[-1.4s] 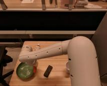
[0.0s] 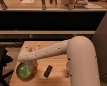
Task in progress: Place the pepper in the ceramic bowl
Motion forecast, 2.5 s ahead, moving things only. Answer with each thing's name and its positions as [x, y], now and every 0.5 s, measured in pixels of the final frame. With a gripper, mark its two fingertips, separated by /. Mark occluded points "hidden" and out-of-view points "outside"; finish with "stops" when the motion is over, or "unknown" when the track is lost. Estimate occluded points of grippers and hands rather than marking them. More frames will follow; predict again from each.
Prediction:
red pepper: [35, 69] [34, 69] [30, 67] [31, 68] [30, 68] [30, 69]
robot's right gripper: [36, 66]/[35, 66] [34, 65]/[34, 65] [31, 64]/[30, 64] [32, 65]/[25, 65] [36, 64]/[24, 65] [37, 64]/[25, 65]

